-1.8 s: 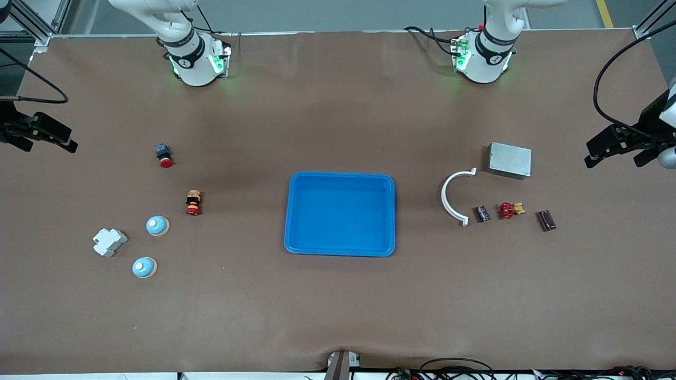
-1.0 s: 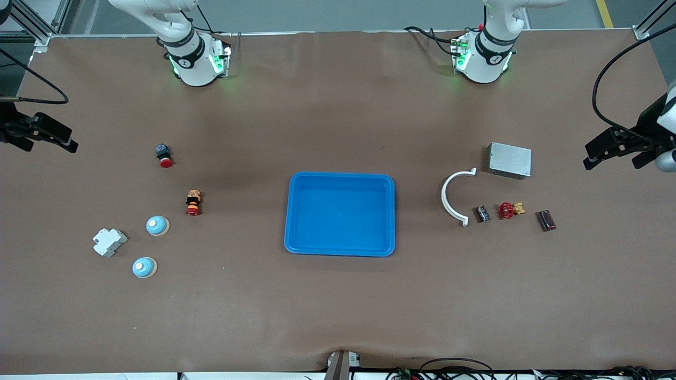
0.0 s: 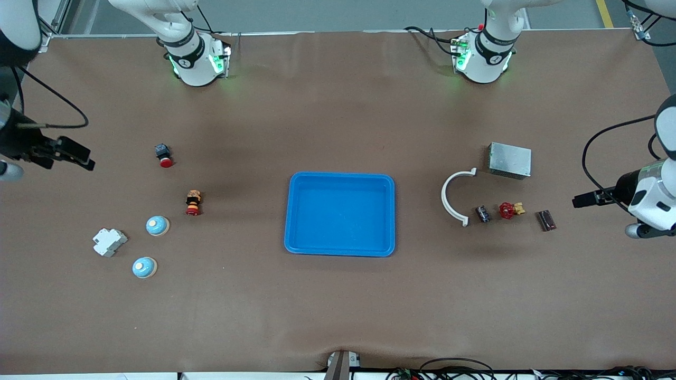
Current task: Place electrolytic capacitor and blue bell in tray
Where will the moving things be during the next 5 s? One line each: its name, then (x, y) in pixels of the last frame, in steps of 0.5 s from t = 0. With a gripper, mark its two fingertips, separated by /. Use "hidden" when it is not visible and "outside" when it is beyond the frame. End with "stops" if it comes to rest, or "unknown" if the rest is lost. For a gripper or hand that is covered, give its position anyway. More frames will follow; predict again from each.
blue bell: (145, 267) (145, 267) (145, 267) (145, 267) (145, 267) (145, 267) (145, 267) (145, 267) (145, 267) (173, 255) (231, 231)
dark brown electrolytic capacitor: (546, 220) (546, 220) (546, 220) (546, 220) (546, 220) (546, 220) (545, 220) (543, 221) (546, 223) (539, 224) (520, 222)
robot's left gripper: (575, 204)/(610, 198) (568, 217)/(599, 210) (553, 228)/(580, 217) (539, 227)/(565, 217) (534, 228)/(559, 218) (533, 229)/(558, 219) (534, 228)/(554, 220) (536, 227)/(548, 222) (540, 229)/(549, 225) (549, 229)/(559, 225) (546, 223)/(557, 217)
robot's right gripper: (55, 167)/(93, 168) (88, 211)/(120, 214) (113, 240)/(143, 243) (113, 254)/(142, 256) (121, 261)/(148, 262) (122, 267)/(149, 268) (125, 268)/(152, 270) (126, 269)/(151, 271) (131, 270)/(149, 271) (150, 268)/(168, 270) (211, 242)/(230, 248)

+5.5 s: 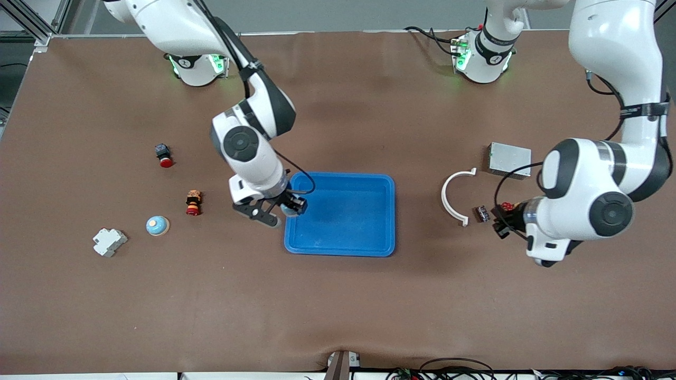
blue bell: (293, 206) (308, 192) (308, 197) (312, 199) (314, 201) stops
dark brown electrolytic capacitor: (501, 221) (442, 216) (411, 220) hidden hidden hidden hidden hidden hidden hidden (371, 201)
robot's left gripper: (498, 222)/(508, 215) (442, 215)/(451, 207) (413, 216)/(421, 208) (394, 213)/(400, 203) (376, 203)/(382, 194) (374, 207)/(378, 198) (372, 205)/(377, 196) (370, 204)/(375, 195) (370, 204)/(375, 194) (366, 208)/(380, 185) (383, 207)/(402, 184)
robot's right gripper: (280, 204)/(298, 211) (299, 188)/(316, 197) (300, 194)/(316, 202) (303, 196)/(319, 205) (307, 197)/(323, 205) (309, 196)/(324, 205) (308, 195)/(330, 208) (294, 199)/(320, 211) (223, 228)/(254, 234) (154, 246)/(186, 246) (122, 247)/(153, 244)

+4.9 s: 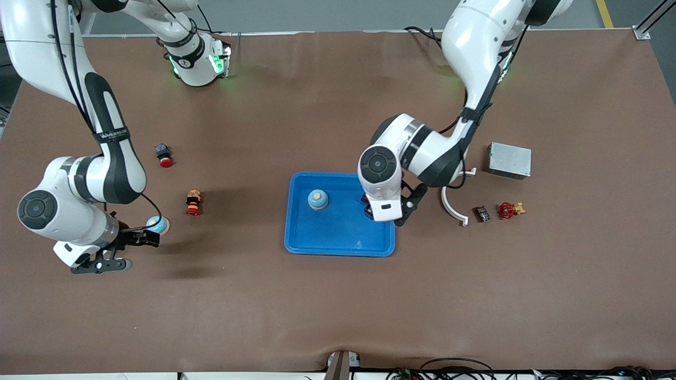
blue bell: (157, 225) (157, 225) (157, 225) (157, 225) (157, 225) (157, 225) (157, 225) (157, 225) (159, 225) (173, 223) (210, 217)
robot's left gripper: (376, 211)/(393, 186) (427, 199)/(454, 178) (509, 186)/(542, 171) (536, 192)/(567, 182) (513, 206)/(542, 198) (487, 227)/(510, 213) (480, 232)/(502, 215) (476, 221)/(498, 205) (473, 217)/(495, 202) (473, 216)/(493, 202) (478, 213)/(486, 208)
robot's right gripper: (125, 247)/(156, 244) (127, 241)/(156, 238) (135, 235)/(162, 232) (139, 230)/(166, 227) (139, 227)/(166, 224) (139, 227)/(166, 224) (139, 227)/(166, 224) (142, 227)/(165, 224) (146, 227)/(163, 225) (159, 226)/(177, 224) (196, 216)/(215, 217)

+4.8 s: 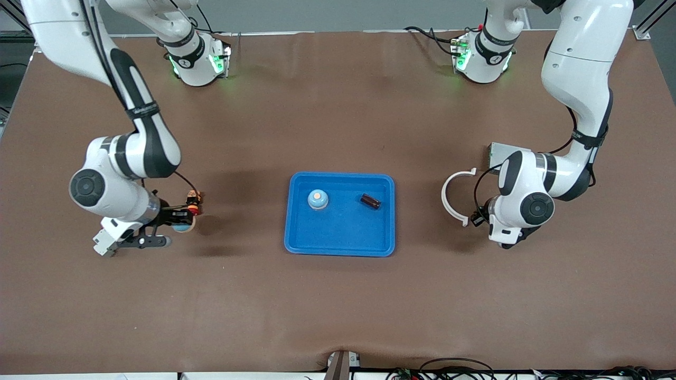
blue bell: (183, 222) (238, 212) (279, 212) (304, 218) (312, 223) (314, 228) stops
black and grey electrolytic capacitor: (481, 215) (482, 218) (475, 234) (430, 240) (394, 239) (377, 237) stops
robot's left gripper: (476, 214)/(487, 206) (479, 216)/(487, 210) (476, 236)/(483, 228) (424, 240)/(429, 230) (388, 239)/(392, 230) (371, 238)/(375, 228) (366, 237)/(370, 228) (368, 238)/(371, 229) (368, 238)/(372, 229) (370, 249)/(379, 226) (387, 244)/(398, 216)
robot's right gripper: (170, 222)/(189, 222) (229, 209)/(248, 212) (271, 206)/(290, 212) (297, 213)/(314, 220) (302, 218)/(318, 226) (306, 224)/(322, 232) (307, 225)/(322, 233) (302, 225)/(325, 237) (296, 228)/(320, 240) (234, 245)/(264, 253) (176, 258)/(208, 262)

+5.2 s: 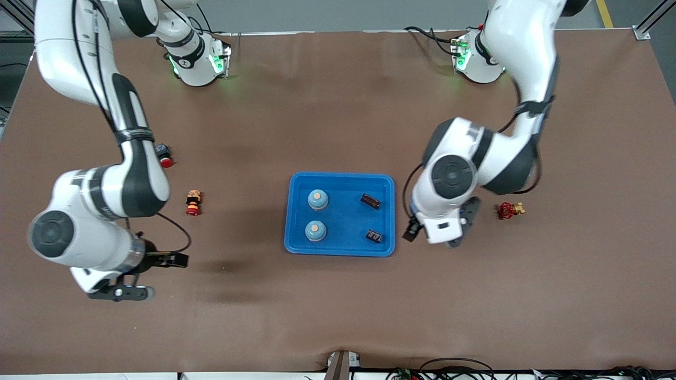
robot's left gripper: (412, 231)/(427, 203) (491, 199)/(512, 172) (529, 166)/(556, 147) (543, 157)/(577, 146) (550, 156)/(589, 153) (563, 158)/(603, 155) (565, 158)/(605, 155) (564, 152)/(603, 148) (562, 142)/(602, 139) stops
robot's right gripper: (148, 263)/(182, 264) (85, 249)/(125, 249) (22, 229)/(67, 228) (16, 202)/(58, 202) (34, 184)/(75, 182) (42, 179)/(84, 176) (40, 177)/(82, 174) (41, 169)/(82, 167) (30, 160)/(73, 159) stops

